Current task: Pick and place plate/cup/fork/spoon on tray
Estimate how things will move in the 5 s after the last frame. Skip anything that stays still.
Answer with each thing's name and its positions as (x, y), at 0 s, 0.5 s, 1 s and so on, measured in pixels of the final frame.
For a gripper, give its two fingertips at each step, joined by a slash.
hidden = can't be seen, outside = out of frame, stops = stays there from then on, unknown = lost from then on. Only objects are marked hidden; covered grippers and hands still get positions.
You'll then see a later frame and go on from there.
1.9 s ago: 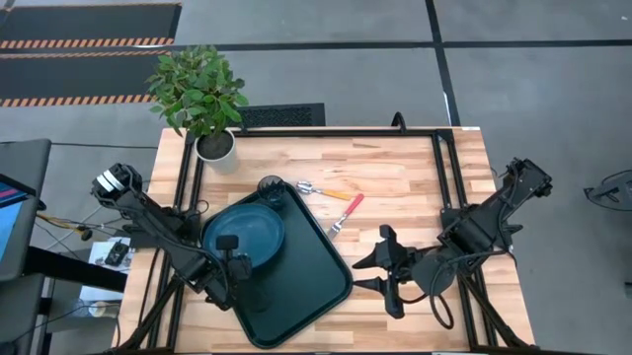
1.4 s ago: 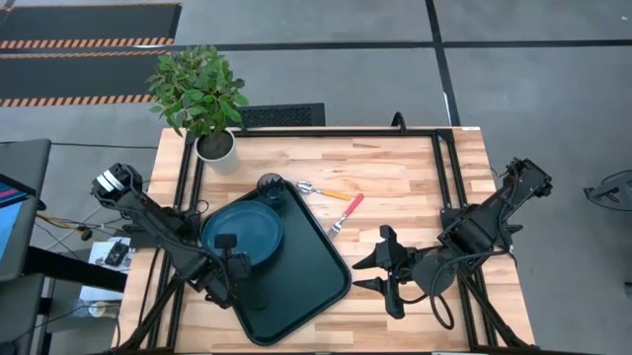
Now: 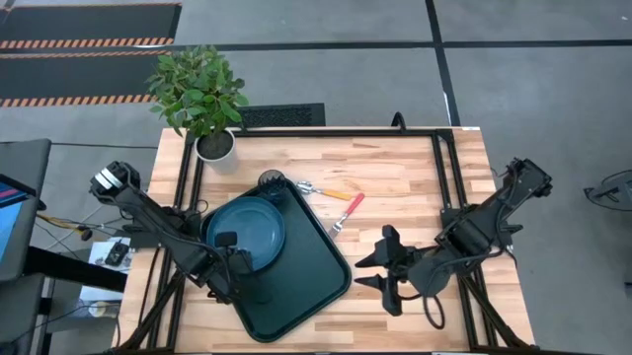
fork with pink handle: (346, 216) (346, 216) (346, 216) (346, 216) (346, 216) (346, 215) (346, 214) hidden hidden (354, 207) (354, 205)
robot's left gripper: (240, 263)/(240, 273) (244, 257)/(245, 268) (250, 252)/(250, 263) (257, 261)/(256, 272) (255, 263)/(254, 275) (256, 261)/(255, 273) (256, 261)/(255, 272) (257, 255)/(258, 266) (265, 220)/(271, 228) (281, 207)/(287, 213) (280, 208)/(286, 214)
robot's right gripper: (353, 281)/(354, 266) (349, 260)/(354, 249) (347, 234)/(354, 225) (337, 204)/(342, 194) (345, 218)/(346, 208) (342, 217)/(339, 206) (346, 220)/(344, 211) (346, 213)/(346, 212) (351, 207)/(351, 206) (356, 212)/(356, 211) (363, 207)/(368, 195)

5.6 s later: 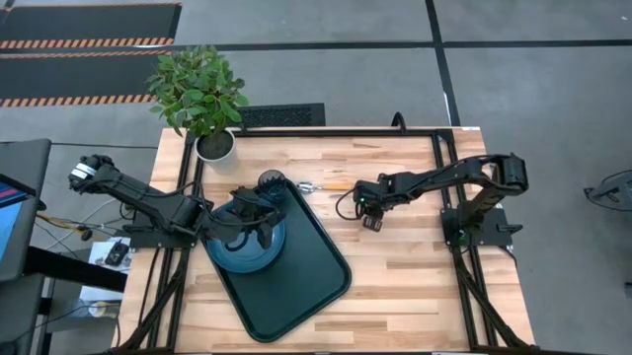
fork with pink handle: (354, 203) (352, 204) (341, 209) (330, 220) (326, 227) (324, 228) (323, 230) (322, 231) (322, 231) (322, 232) (301, 248)
robot's left gripper: (279, 207)/(285, 214) (279, 208)/(284, 216) (281, 206)/(285, 217) (291, 212)/(293, 227) (299, 210)/(302, 230) (301, 211)/(304, 230) (302, 210)/(304, 226) (303, 214)/(304, 222) (304, 220)/(304, 221) (304, 221)/(304, 221) (293, 229)/(293, 229)
robot's right gripper: (368, 211)/(371, 202) (367, 210)/(367, 209) (351, 215)/(351, 214) (344, 236)/(344, 235) (336, 242)/(336, 240) (333, 243)/(333, 242) (332, 243)/(333, 242) (332, 244)/(333, 242) (332, 245)/(333, 243) (332, 246)/(332, 243) (332, 255)/(334, 241)

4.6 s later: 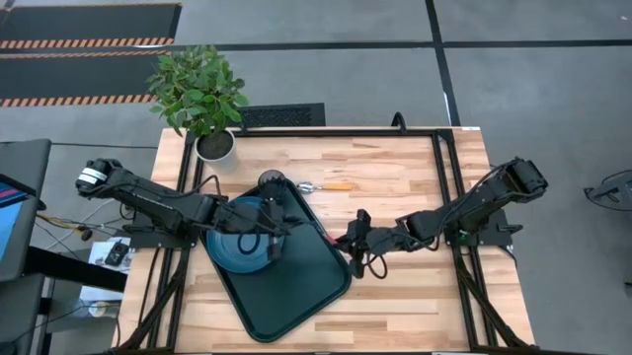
fork with pink handle: (322, 232) (295, 252) (273, 275) (257, 293) (267, 291) (276, 289) (277, 293) stops
robot's left gripper: (303, 222)/(303, 222) (287, 235)/(287, 235) (262, 255)/(262, 255) (256, 274)/(256, 274) (272, 268)/(272, 268) (283, 263)/(281, 264) (294, 262)/(288, 268) (268, 273)/(265, 280) (248, 273)/(246, 282) (239, 268)/(239, 276) (239, 268)/(239, 276)
robot's right gripper: (332, 247)/(333, 242) (334, 259)/(336, 245) (352, 273)/(352, 261) (351, 271)/(352, 258) (352, 271)/(353, 259) (352, 271)/(353, 258) (350, 267)/(352, 254) (311, 254)/(315, 244) (287, 266)/(290, 255) stops

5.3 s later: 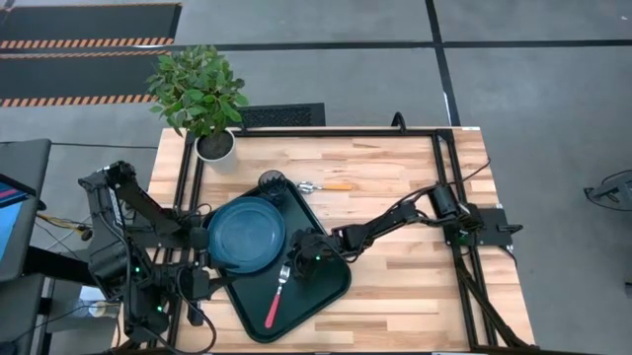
fork with pink handle: (278, 295) (278, 295) (275, 297) (271, 293) (277, 284) (278, 282) (278, 282) (278, 281) (278, 281) (278, 284) (276, 287)
robot's right gripper: (284, 266)/(287, 256) (284, 266)/(286, 260) (286, 266)/(286, 266) (288, 266)/(288, 266) (295, 258)/(295, 258) (298, 259)/(298, 259) stops

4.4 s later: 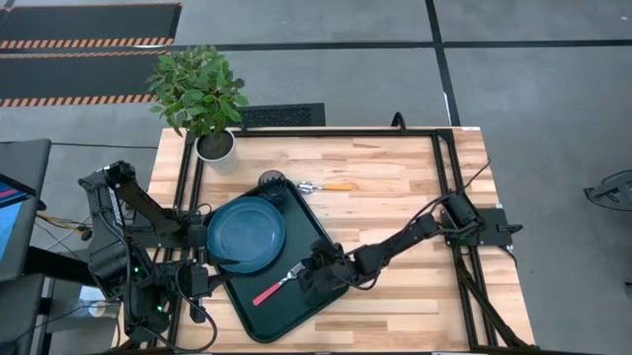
spoon with orange handle: (326, 187) (326, 187) (326, 187) (326, 187) (326, 187) (326, 187) (326, 187) (326, 187) (328, 182) (333, 186) (339, 204)
robot's left gripper: (240, 263)/(240, 271) (240, 261)/(240, 270) (240, 261)/(240, 269) (240, 261)/(241, 269) (240, 261)/(241, 269) (240, 260)/(241, 268) (240, 253)/(240, 262) (239, 249)/(240, 257) (240, 247)/(241, 255) (239, 225)/(242, 233) (255, 206)/(258, 212)
robot's right gripper: (301, 263)/(302, 262) (302, 261)/(303, 261) (298, 267)/(299, 266) (298, 268)/(300, 267) (299, 273)/(302, 271) (301, 251)/(304, 248) (333, 191)/(339, 181) (337, 190)/(340, 179) (339, 190)/(340, 188) (348, 187)/(348, 187) (350, 221)/(351, 221)

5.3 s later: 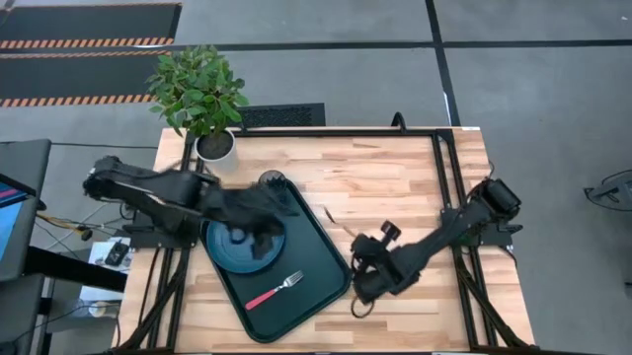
spoon with orange handle: (344, 227) (350, 244) (327, 235) (335, 238) (333, 236) (334, 235) (335, 233) (331, 232) stops
robot's left gripper: (283, 228)/(285, 234) (310, 229)/(309, 228) (309, 220)/(308, 218) (306, 228)/(307, 227) stops
robot's right gripper: (357, 239)/(357, 239) (370, 257)/(370, 256) (347, 237)/(347, 237) (355, 241)/(355, 241) (354, 237)/(354, 237) (358, 241)/(358, 241) (357, 235)/(357, 234) (352, 232)/(352, 232) (348, 231)/(348, 231) stops

